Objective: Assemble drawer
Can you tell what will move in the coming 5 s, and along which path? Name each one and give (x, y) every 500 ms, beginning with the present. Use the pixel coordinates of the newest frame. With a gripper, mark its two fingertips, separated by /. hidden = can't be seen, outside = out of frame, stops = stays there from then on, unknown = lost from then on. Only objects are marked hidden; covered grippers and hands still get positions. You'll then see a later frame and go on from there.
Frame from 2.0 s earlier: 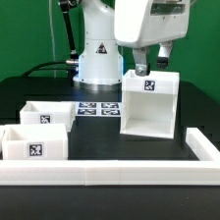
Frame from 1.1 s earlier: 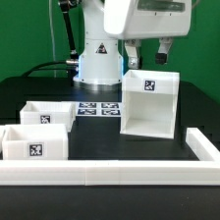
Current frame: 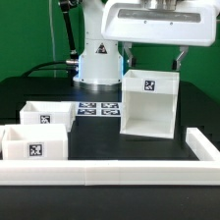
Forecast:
white drawer housing: (150, 103) (150, 103) (150, 103) (150, 104) (149, 104) (144, 103) (144, 104) (149, 112) (150, 120) (148, 123) (141, 122)
gripper: (135, 66)/(170, 68) (146, 67)/(180, 70) (155, 72)/(187, 74) (158, 81)/(189, 83) (163, 84)/(184, 85) (173, 84)/(174, 84) (173, 84)/(174, 84) (177, 90)/(179, 90) (180, 98)/(182, 98) (179, 98)/(181, 98) (176, 98)/(178, 98)

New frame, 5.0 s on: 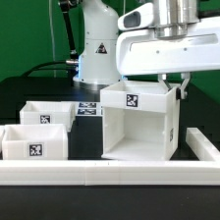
white drawer housing: (141, 122) (142, 122) (146, 121) (155, 122) (167, 127) (175, 130) stops
gripper: (176, 98)/(178, 98) (177, 99)/(179, 98) (174, 99)/(175, 99) (177, 100)/(178, 100) (191, 105)/(192, 105) (200, 109)/(202, 110) (200, 110)/(207, 111) (188, 94)/(214, 96) (167, 73)/(202, 68) (142, 73)/(184, 66) (130, 74)/(173, 67)

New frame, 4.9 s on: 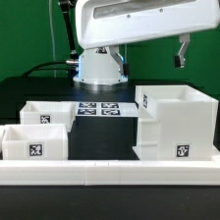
white drawer with knob: (36, 145) (36, 145) (36, 145) (36, 145) (36, 145) (35, 145) (34, 144) (38, 139) (44, 130) (51, 122) (57, 120)
gripper: (131, 74)/(174, 67) (94, 73)/(134, 68) (41, 92)/(81, 86) (40, 96)/(80, 92) (40, 120)/(78, 118) (42, 136)/(78, 134) (42, 143)/(77, 142) (53, 143)/(67, 142) (61, 139)/(64, 139) (71, 122)/(74, 122) (75, 118)/(77, 117)

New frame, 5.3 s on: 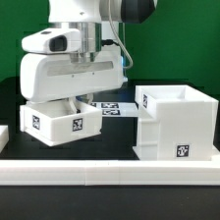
white drawer with knob: (62, 122) (73, 128) (83, 131) (89, 134) (95, 137) (96, 138) (102, 140) (113, 142) (118, 143) (122, 144) (123, 145)
gripper: (76, 118)/(78, 118) (78, 122)/(79, 121) (82, 124)/(82, 123) (88, 126)/(88, 125) (94, 129)/(94, 128) (86, 130)/(86, 129) (92, 133)/(93, 132) (99, 133)/(99, 132) (107, 135)/(107, 134) (111, 136)/(111, 136) (112, 137)/(112, 136)

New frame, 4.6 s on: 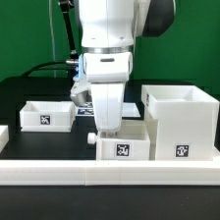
white drawer with knob: (122, 144) (123, 145) (127, 145) (128, 146) stops
gripper: (111, 136)/(111, 135) (111, 137)/(111, 136) (116, 138)/(116, 137) (116, 139)/(116, 138) (115, 140)/(115, 139) (118, 140)/(118, 139) (118, 141)/(118, 140) (117, 141)/(117, 140) (119, 141)/(119, 140) (118, 141)/(118, 140) (116, 140)/(115, 140)

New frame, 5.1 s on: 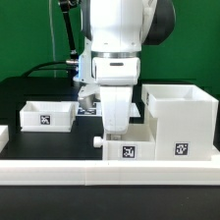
white drawer with knob: (128, 147) (129, 147) (129, 147) (128, 147) (128, 148) (128, 148) (135, 148) stops
gripper: (115, 140)/(115, 140) (117, 140)/(117, 139) (117, 140)/(117, 139) (115, 141)/(115, 140) (114, 140)/(114, 140) (114, 140)/(114, 139) (120, 140)/(120, 139) (120, 140)/(120, 139) (122, 137)/(120, 126) (112, 118)/(110, 106) (93, 130)/(91, 116)

